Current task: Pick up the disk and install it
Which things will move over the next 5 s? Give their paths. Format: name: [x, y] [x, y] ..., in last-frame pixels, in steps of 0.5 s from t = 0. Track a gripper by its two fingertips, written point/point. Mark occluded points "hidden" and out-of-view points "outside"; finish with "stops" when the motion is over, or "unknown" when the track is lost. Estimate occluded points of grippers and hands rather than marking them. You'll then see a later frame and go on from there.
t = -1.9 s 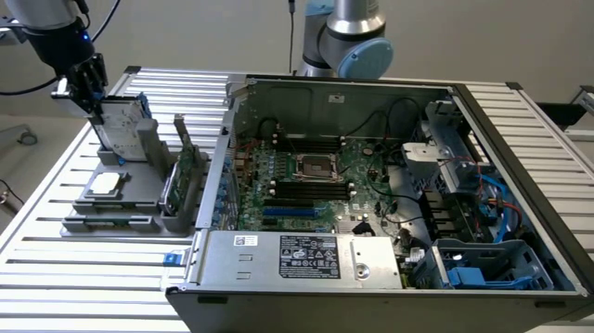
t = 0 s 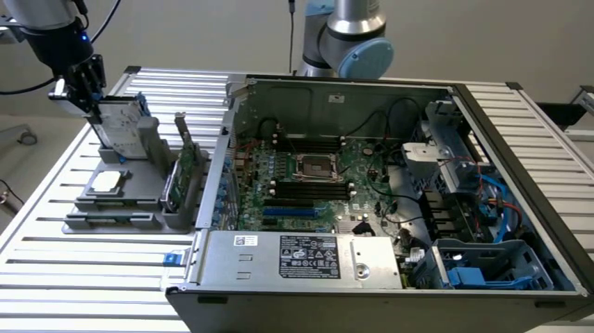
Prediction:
hard disk in blue caddy: [124, 129] [124, 129] [124, 129] [124, 128] [124, 127] [123, 122] [121, 116] [119, 108] [118, 99] [119, 90] [123, 79]
gripper: [102, 114]/[97, 122] [102, 114]/[97, 122] [102, 114]/[98, 122] [102, 114]/[98, 122] [103, 113]/[98, 121] [101, 109]/[96, 117] [98, 102]/[93, 110] [93, 92]/[88, 100] [92, 84]/[86, 92] [90, 74]/[85, 82] [93, 62]/[88, 70]

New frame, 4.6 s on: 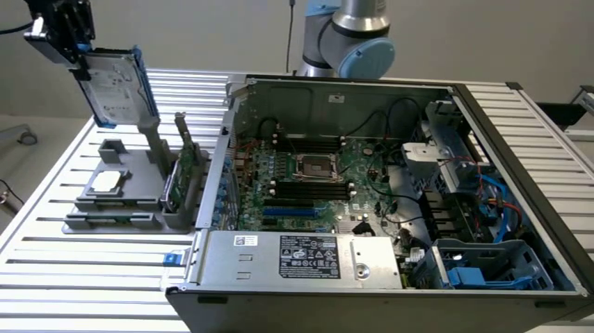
hard disk in blue caddy: [119, 88] [123, 77] [131, 64] [139, 53] [147, 42] [159, 33] [172, 28] [186, 25] [200, 24] [217, 24] [233, 25]
gripper: [91, 72]/[85, 80] [94, 60]/[88, 67] [101, 47]/[95, 54] [109, 33]/[103, 40] [118, 19]/[113, 26] [130, 9]/[125, 16] [143, 2]/[138, 8] outside/[154, 5] outside/[170, 5] outside/[187, 6] outside/[204, 7]

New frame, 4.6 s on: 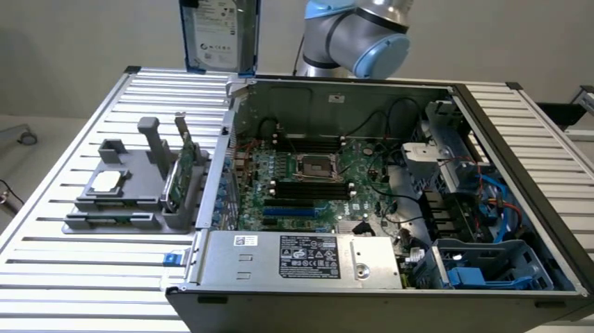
hard disk in blue caddy: [220, 24] [236, 25] [252, 25] [267, 26] [283, 27] [299, 28] [314, 29] [330, 31] [347, 34] [363, 36] [380, 39]
gripper: outside/[191, 6] outside/[207, 7] [226, 0]/[224, 7] [241, 1]/[240, 9] [256, 2]/[255, 10] [271, 4]/[271, 11] [287, 6]/[288, 14] [303, 8]/[304, 16] [320, 10]/[321, 18] [337, 12]/[339, 21] [354, 15]/[357, 24]

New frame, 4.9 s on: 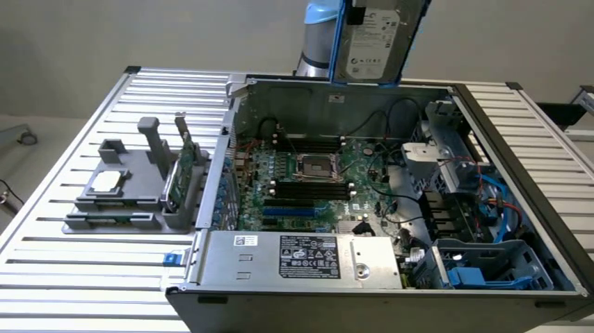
hard disk in blue caddy: [377, 38] [394, 41] [411, 44] [427, 47] [440, 51] [452, 55] [465, 58] [477, 62] [487, 72] [497, 83] [506, 95]
gripper: [350, 15]/[353, 23] [368, 17]/[371, 26] [386, 20]/[390, 29] [400, 23]/[405, 32] [413, 24]/[418, 34] [425, 26]/[432, 36] [437, 29]/[444, 40] [446, 37]/[454, 49] [456, 45]/[464, 58] [467, 55]/[476, 68] [479, 65]/[489, 80]

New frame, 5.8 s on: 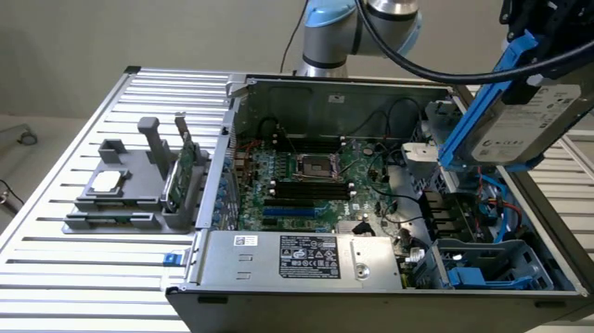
hard disk in blue caddy: [522, 113] [526, 128] [530, 143] [534, 158] [536, 170] [536, 182] [533, 194] [528, 203] [525, 210] [523, 215] [523, 215]
gripper: [500, 85]/[512, 101] [513, 99]/[527, 117] [523, 113]/[537, 133] [529, 127]/[545, 148] [534, 140]/[549, 162] [534, 150]/[549, 173] [532, 162]/[547, 186] [528, 172]/[542, 196] [524, 180]/[537, 204] [520, 185]/[532, 209] [520, 185]/[532, 209]

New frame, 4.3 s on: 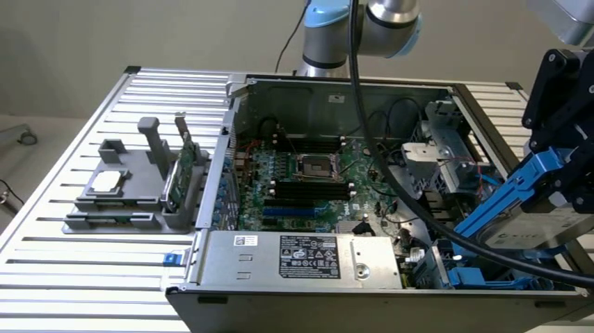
hard disk in blue caddy: [523, 215] [523, 215] [523, 215] [523, 216] [518, 219] [516, 221] [514, 221] [511, 223] stops
gripper: [520, 184]/[533, 208] [520, 185]/[532, 209] [520, 185]/[532, 209] [520, 185]/[532, 209] [518, 186]/[530, 210] [513, 189]/[525, 213] [511, 189]/[523, 213] [508, 191]/[520, 214] stops

